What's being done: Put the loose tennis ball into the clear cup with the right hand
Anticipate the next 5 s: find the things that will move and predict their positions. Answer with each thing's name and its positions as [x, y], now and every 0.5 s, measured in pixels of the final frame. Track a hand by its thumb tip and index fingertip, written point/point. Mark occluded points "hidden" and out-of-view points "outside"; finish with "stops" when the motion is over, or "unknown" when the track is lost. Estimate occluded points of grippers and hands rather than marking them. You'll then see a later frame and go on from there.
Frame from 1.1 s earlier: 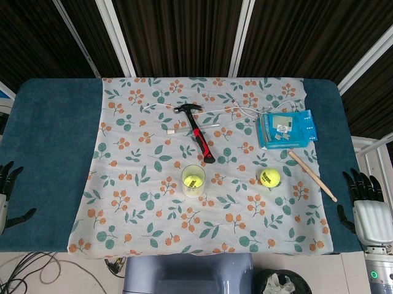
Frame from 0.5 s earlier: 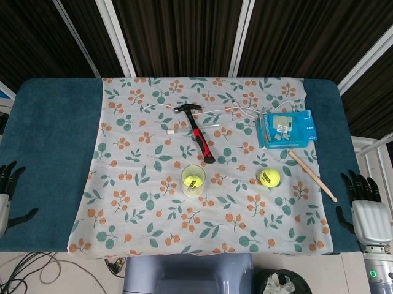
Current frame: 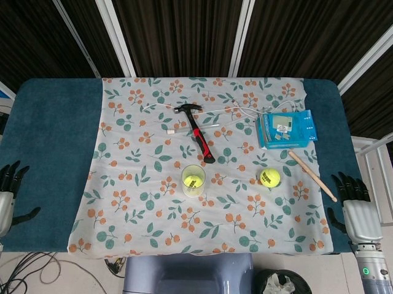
yellow tennis ball: [270, 178] [270, 178] [270, 178] [270, 178] [270, 178] [268, 175] [262, 168] [243, 161] [218, 165] [205, 169] [196, 171]
left robot hand: [40, 208]/[29, 166] [41, 209]/[31, 167] [40, 208]/[29, 167] [39, 208]/[28, 167] [40, 208]/[28, 166] [38, 208]/[26, 166] [37, 208]/[24, 166] [36, 207]/[22, 166] [34, 206]/[19, 165] [33, 206]/[17, 164] [32, 206]/[16, 164]
right robot hand: [329, 208]/[332, 175] [308, 198]/[304, 164] [289, 192]/[282, 158] [281, 191]/[273, 160] [276, 188]/[269, 163] [272, 185]/[267, 164] [266, 178]/[260, 157] [249, 172]/[241, 150] [226, 175]/[215, 153] [213, 179]/[202, 156] [204, 180]/[193, 157]

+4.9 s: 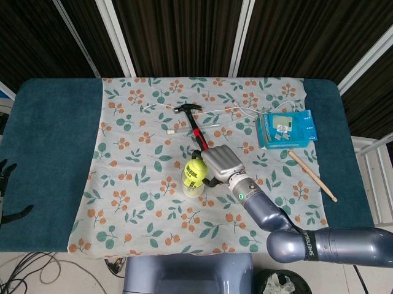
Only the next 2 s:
yellow tennis ball: [196, 170] [193, 175] [193, 179] stops
left robot hand: [33, 206]/[16, 164] [32, 205]/[15, 164] [31, 205]/[14, 164] [37, 207]/[23, 165] [41, 209]/[30, 167]
right robot hand: [203, 180]/[193, 157] [206, 183]/[192, 153] [212, 173]/[196, 138] [276, 169]/[265, 130] [327, 206]/[329, 168]

